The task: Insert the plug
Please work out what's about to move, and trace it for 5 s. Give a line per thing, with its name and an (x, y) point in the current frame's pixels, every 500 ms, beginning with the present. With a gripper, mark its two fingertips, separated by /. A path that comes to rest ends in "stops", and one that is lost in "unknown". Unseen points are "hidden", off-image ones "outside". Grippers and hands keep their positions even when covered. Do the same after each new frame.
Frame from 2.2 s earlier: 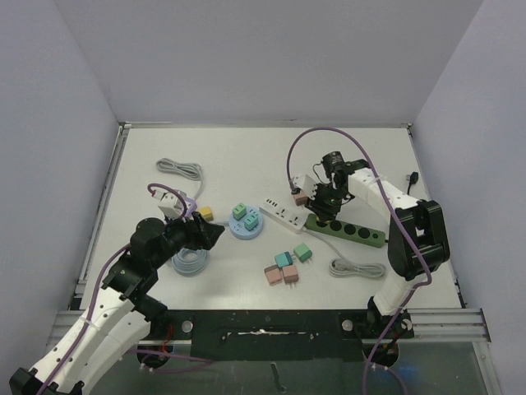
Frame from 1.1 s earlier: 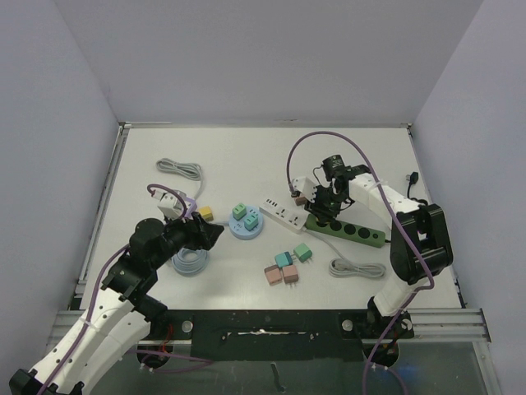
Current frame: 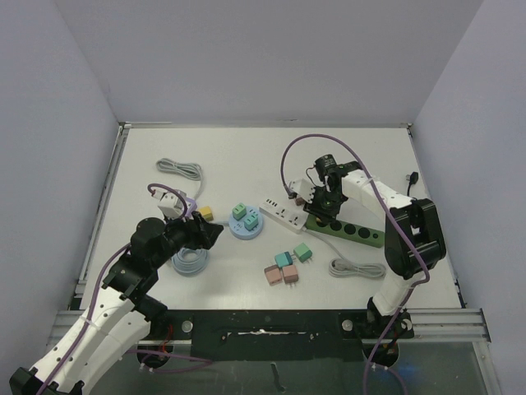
robot's left gripper: (206, 223)/(222, 226) (205, 222)/(221, 225) (206, 223)/(221, 226) (205, 222)/(221, 224) (204, 222)/(221, 224) (205, 222)/(221, 224) (208, 224)/(224, 225) (220, 215)/(236, 217) (250, 203)/(265, 208) (254, 196)/(265, 198) (259, 193)/(264, 195)
robot's right gripper: (324, 224)/(325, 218) (323, 226)/(325, 220) (322, 224)/(324, 217) (312, 206)/(315, 198) (288, 202)/(303, 194) (291, 194)/(309, 189) (292, 200)/(302, 198) (281, 180)/(291, 183) (257, 197)/(265, 202) (256, 192)/(263, 199) (252, 189)/(267, 201)

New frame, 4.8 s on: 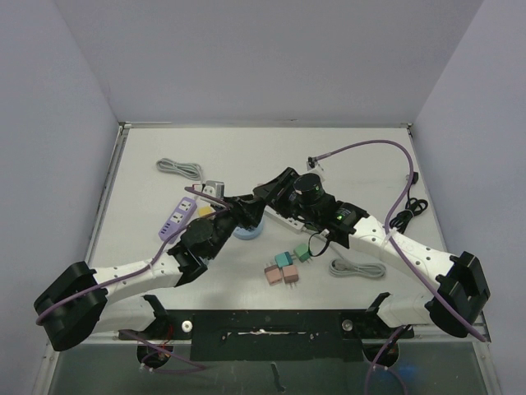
pink plug adapter: hidden (266, 204) (270, 211) (270, 221) (268, 224) (266, 225) (271, 214) (291, 197) (334, 200) hidden hidden
robot's left gripper: (255, 195)/(265, 197) (260, 196)/(266, 198) (269, 215)/(272, 219) (265, 221)/(266, 227) (266, 225)/(267, 231) (264, 225)/(264, 231) (263, 223)/(264, 230) (241, 209)/(253, 222) (217, 220)/(235, 227) stops
robot's right gripper: (255, 192)/(262, 199) (255, 188)/(274, 198) (270, 214)/(276, 194) (280, 233)/(276, 206) (272, 235)/(268, 216) (270, 234)/(267, 220) (268, 229)/(266, 223) (292, 202)/(293, 196) (342, 206)/(345, 201) (343, 220)/(346, 216) (340, 222)/(342, 217)

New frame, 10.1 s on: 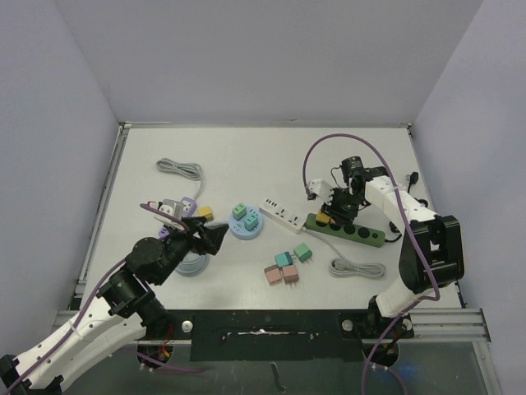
pink plug adapter: (290, 274) (290, 274) (290, 274) (290, 274) (290, 274) (290, 274) (290, 274) (291, 274) (291, 268) (270, 230) (267, 225)
robot's left gripper: (208, 218)/(227, 225) (207, 218)/(226, 224) (206, 217)/(225, 223) (208, 218)/(227, 224) (210, 221)/(228, 226) (223, 231)/(240, 233) (226, 234)/(244, 236) (225, 234)/(242, 235) (224, 234)/(242, 235) (241, 227)/(254, 232) (248, 217)/(259, 220)
robot's right gripper: (337, 223)/(338, 218) (336, 226)/(337, 221) (335, 228)/(337, 223) (333, 231)/(338, 215) (330, 208)/(343, 191) (312, 223)/(332, 221) (287, 263)/(307, 262) (282, 273)/(299, 272) (281, 259)/(292, 260) (263, 209)/(272, 214) (254, 204)/(262, 209)

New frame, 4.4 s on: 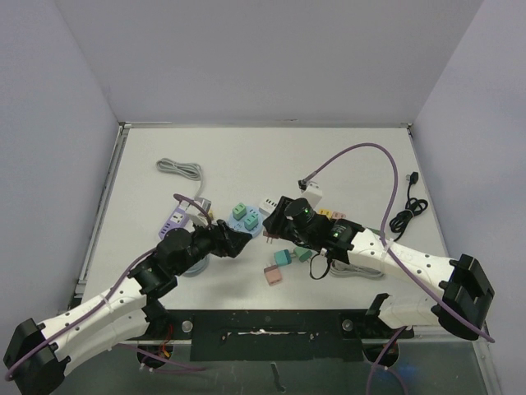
pink plug adapter: (271, 231) (268, 226) (265, 221) (262, 216) (260, 219) (260, 228) (267, 224) (274, 217) (282, 210) stops
robot's left gripper: (236, 230)/(251, 234) (246, 218)/(259, 223) (251, 209)/(259, 212) (256, 213)/(260, 215) (256, 218)/(258, 220) (257, 227)/(259, 230) (254, 221)/(257, 227) (217, 217)/(233, 217) (209, 220)/(226, 220) stops
robot's right gripper: (266, 223)/(276, 227) (257, 205)/(265, 210) (251, 204)/(260, 210) (250, 200)/(268, 210) (261, 221)/(271, 210) (263, 230)/(264, 224) (260, 227)/(260, 223) (276, 199)/(281, 195) (284, 208)/(288, 205) (279, 210)/(283, 206) (278, 211)/(282, 207)

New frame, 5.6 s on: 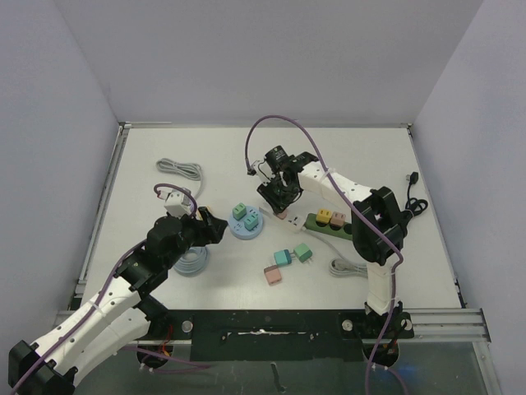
green plug adapter: (302, 253) (302, 253) (302, 253) (302, 253) (302, 253) (300, 249) (297, 224) (292, 217) (285, 210) (284, 210) hidden
robot's left gripper: (209, 222)/(226, 222) (207, 221)/(228, 222) (213, 220)/(232, 222) (216, 220)/(234, 222) (217, 220)/(235, 221) (220, 220)/(238, 221) (236, 220)/(252, 223) (265, 217)/(280, 223) (278, 208)/(289, 214) (286, 211)/(291, 214) (282, 211)/(285, 214)
robot's right gripper: (277, 213)/(280, 208) (275, 200)/(291, 191) (291, 240)/(309, 234) (296, 251)/(308, 247) (293, 255)/(307, 250) (294, 248)/(305, 246) (292, 219)/(302, 221) (290, 209)/(297, 215) (284, 206)/(290, 212) (282, 207)/(288, 214) (284, 202)/(303, 202)

